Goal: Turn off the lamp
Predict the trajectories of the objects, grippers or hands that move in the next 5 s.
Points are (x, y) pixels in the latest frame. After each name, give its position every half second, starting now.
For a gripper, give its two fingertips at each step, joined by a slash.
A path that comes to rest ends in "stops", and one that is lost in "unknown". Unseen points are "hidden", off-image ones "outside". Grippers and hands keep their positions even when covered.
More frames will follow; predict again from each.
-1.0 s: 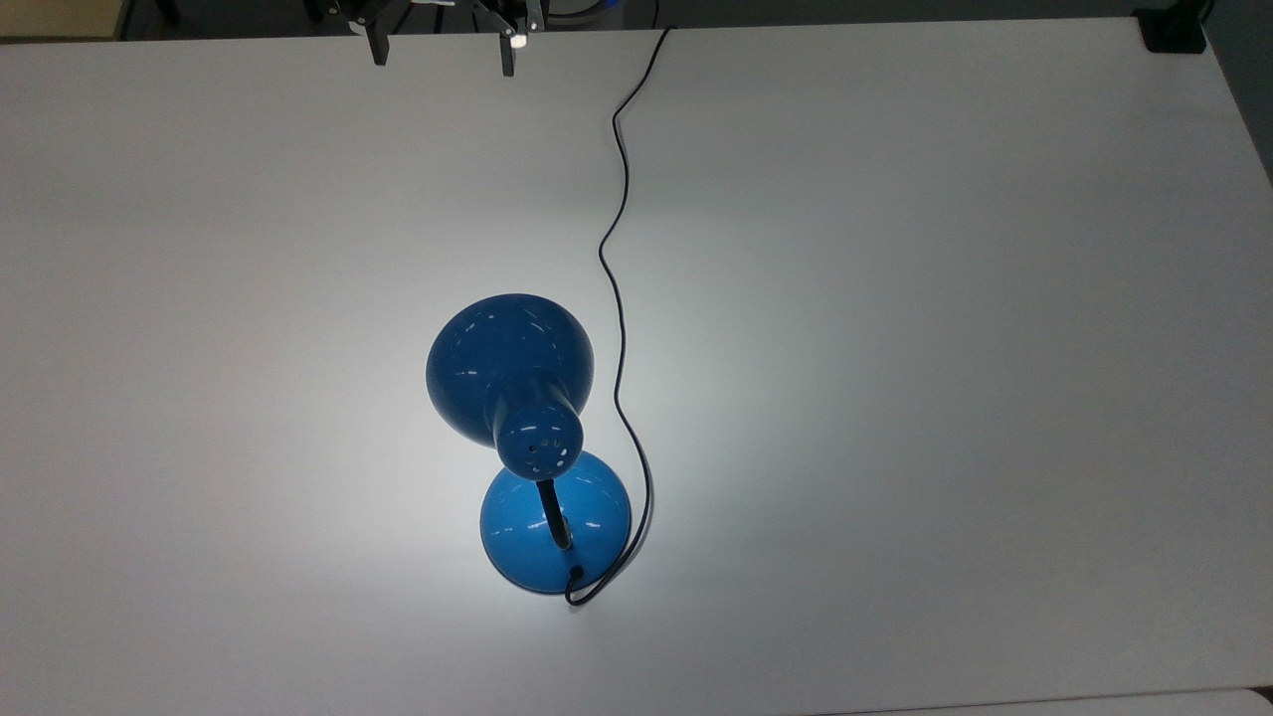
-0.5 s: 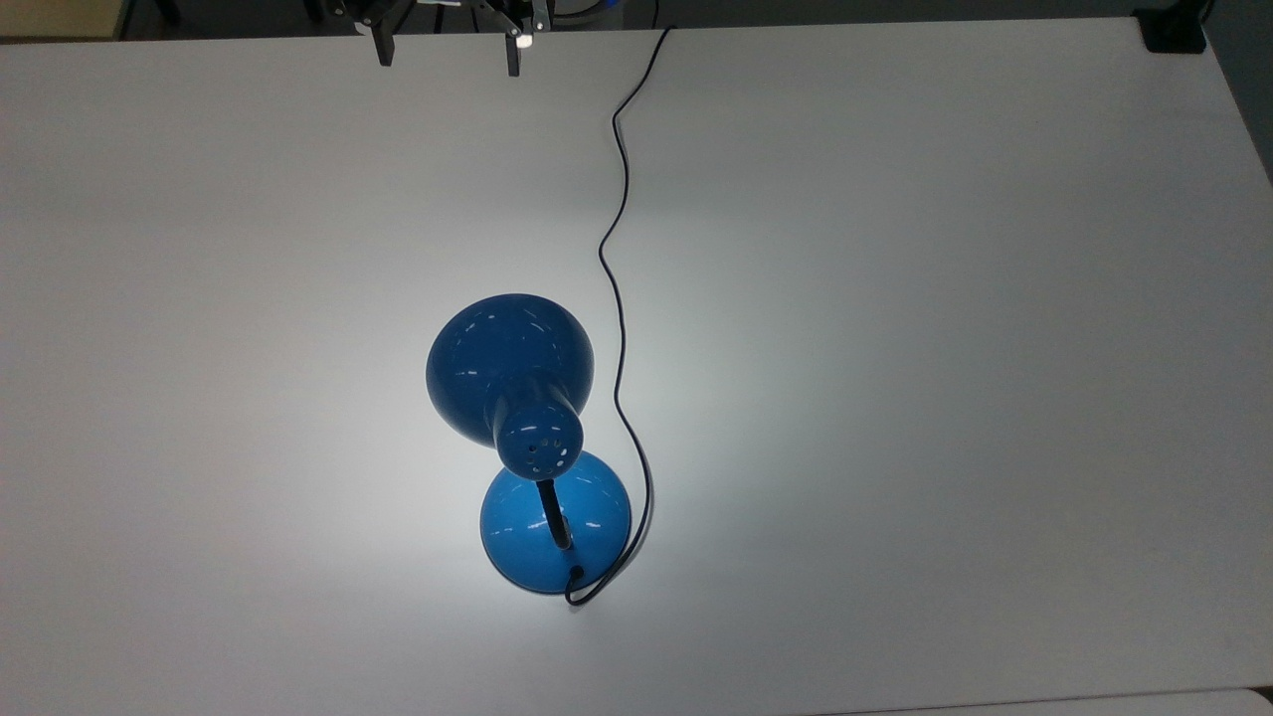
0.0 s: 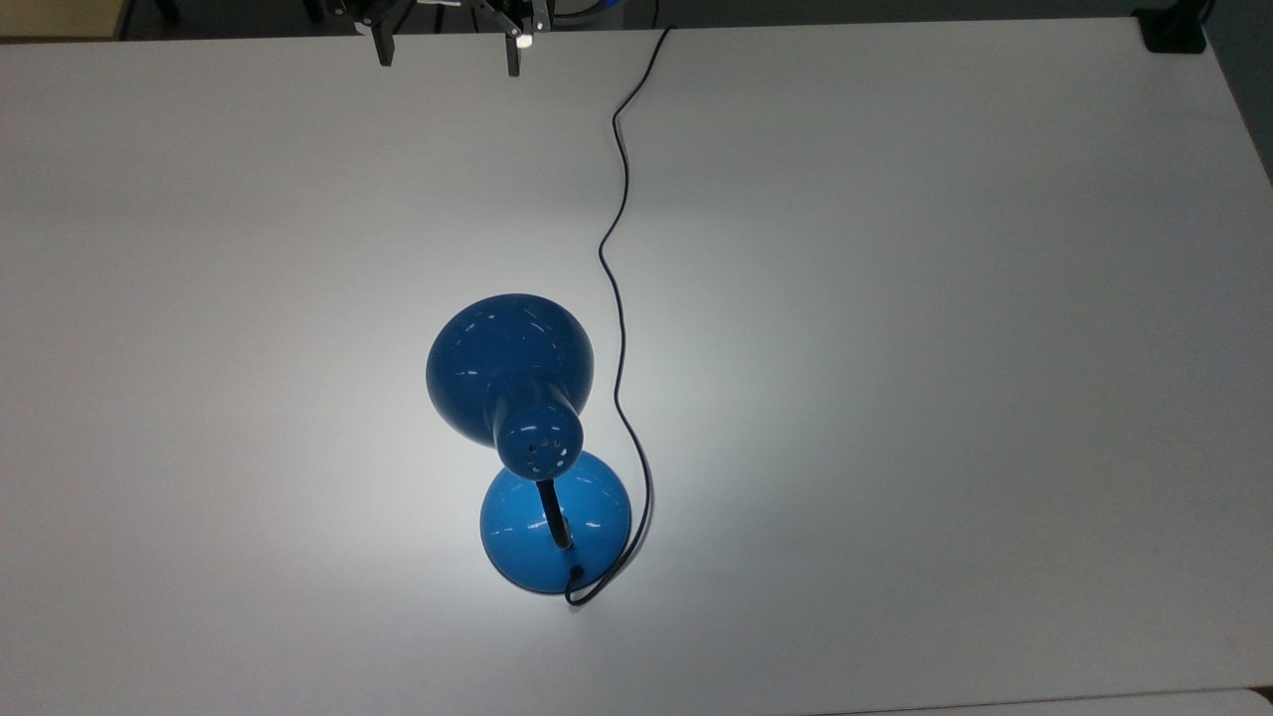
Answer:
gripper: (395, 61)/(509, 71) (395, 61)/(509, 71) (395, 61)/(509, 71) (402, 76)/(506, 78) (466, 140)/(477, 138) (487, 237)/(488, 237) (521, 340)/(522, 340) (534, 394)/(535, 394) (526, 428)/(527, 428) (518, 451)/(518, 451) (520, 465)/(521, 465)

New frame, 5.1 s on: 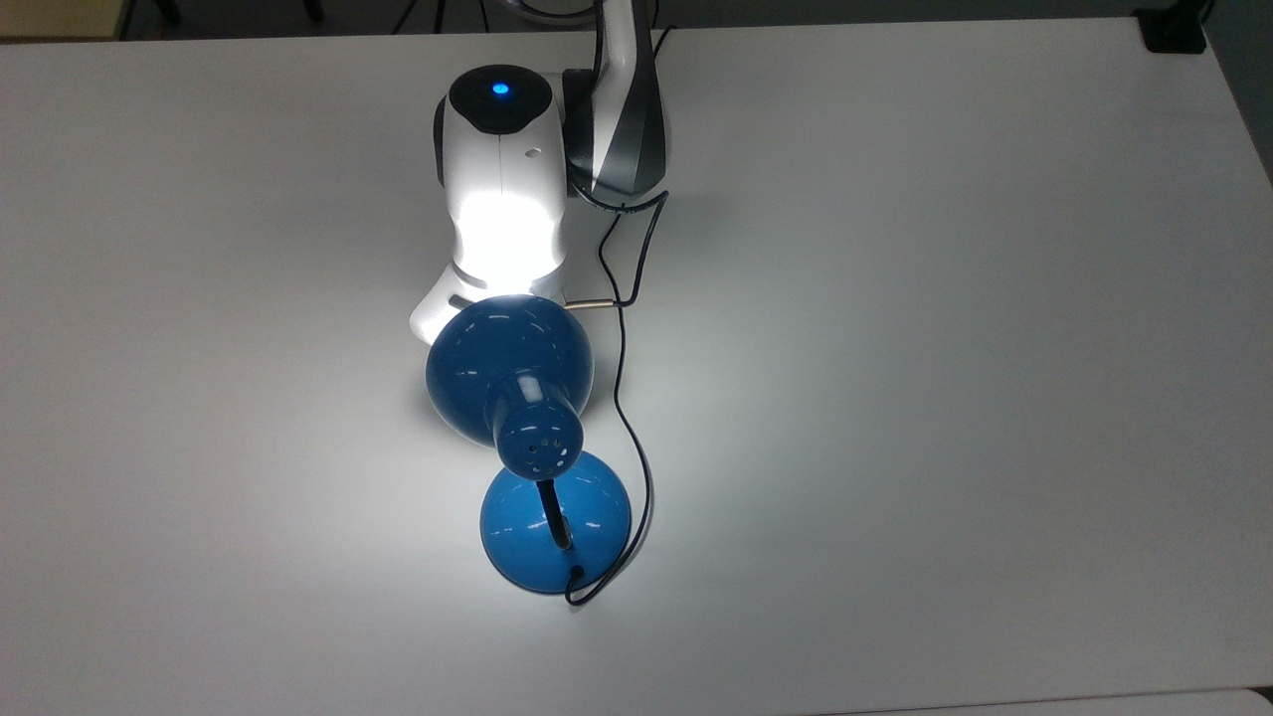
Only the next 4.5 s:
gripper: (521, 465)/(522, 465) (523, 470)/(524, 469) (529, 477)/(530, 477) (536, 479)/(536, 479) (536, 479)/(537, 478) (532, 414)/(534, 414) (512, 281)/(561, 276) (471, 134)/(576, 127) (478, 72)/(588, 66) unknown

